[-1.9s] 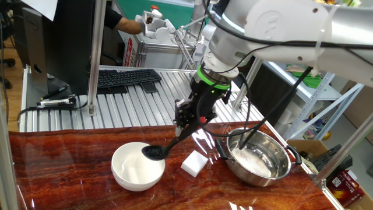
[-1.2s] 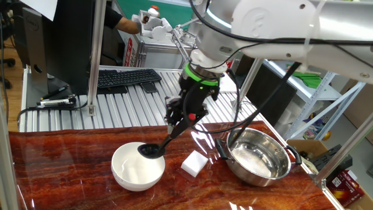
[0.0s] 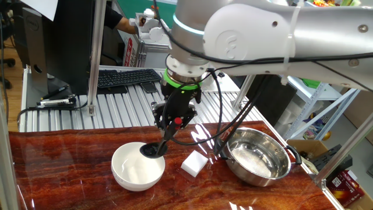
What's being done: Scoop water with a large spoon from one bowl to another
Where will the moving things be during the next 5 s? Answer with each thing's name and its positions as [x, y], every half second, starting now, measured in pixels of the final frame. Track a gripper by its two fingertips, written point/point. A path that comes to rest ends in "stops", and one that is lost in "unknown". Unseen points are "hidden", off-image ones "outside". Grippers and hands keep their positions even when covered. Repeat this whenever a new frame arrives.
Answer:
gripper: [162, 135]/[169, 135] [162, 136]/[169, 136] [161, 137]/[167, 136] [159, 138]/[166, 137] [158, 139]/[164, 138] [158, 140]/[164, 139] [157, 140]/[164, 138] [156, 142]/[162, 140] [155, 145]/[161, 142] stops

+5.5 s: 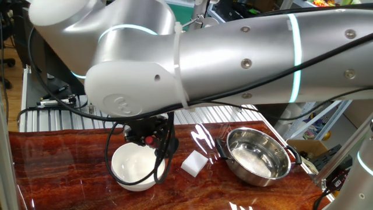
black ladle with red tip: [164, 148] [164, 147] [162, 148] [158, 151] [156, 152] [167, 142] [173, 136] [179, 129] [185, 124] [188, 121] [188, 121]
gripper: [154, 146]/[160, 143] [154, 146]/[160, 143] [153, 146]/[160, 143] [154, 147]/[161, 146] [157, 144]/[164, 144] [171, 134]/[177, 134] [179, 129]/[185, 129] [183, 121]/[189, 121] [189, 116]/[194, 115] stops

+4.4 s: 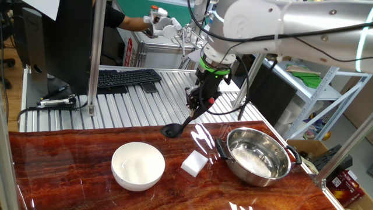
black ladle with red tip: [188, 121] [188, 121] [188, 121] [188, 124] [188, 127] stops
gripper: [191, 116]/[196, 115] [191, 117]/[196, 116] [193, 117]/[197, 116] [194, 119]/[198, 119] [193, 124]/[197, 124] [193, 126]/[197, 125] stops

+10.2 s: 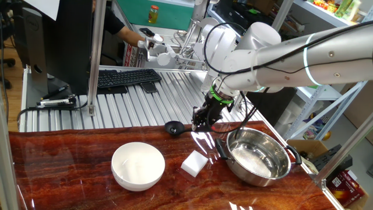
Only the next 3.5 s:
black ladle with red tip: [189, 129] [188, 128] [186, 144] stops
gripper: [193, 129]/[197, 130] [192, 129]/[197, 130] [193, 130]/[197, 130] [189, 129]/[201, 130] [189, 126]/[199, 126] [195, 121]/[196, 121] [196, 119]/[196, 119] [196, 116]/[196, 116]

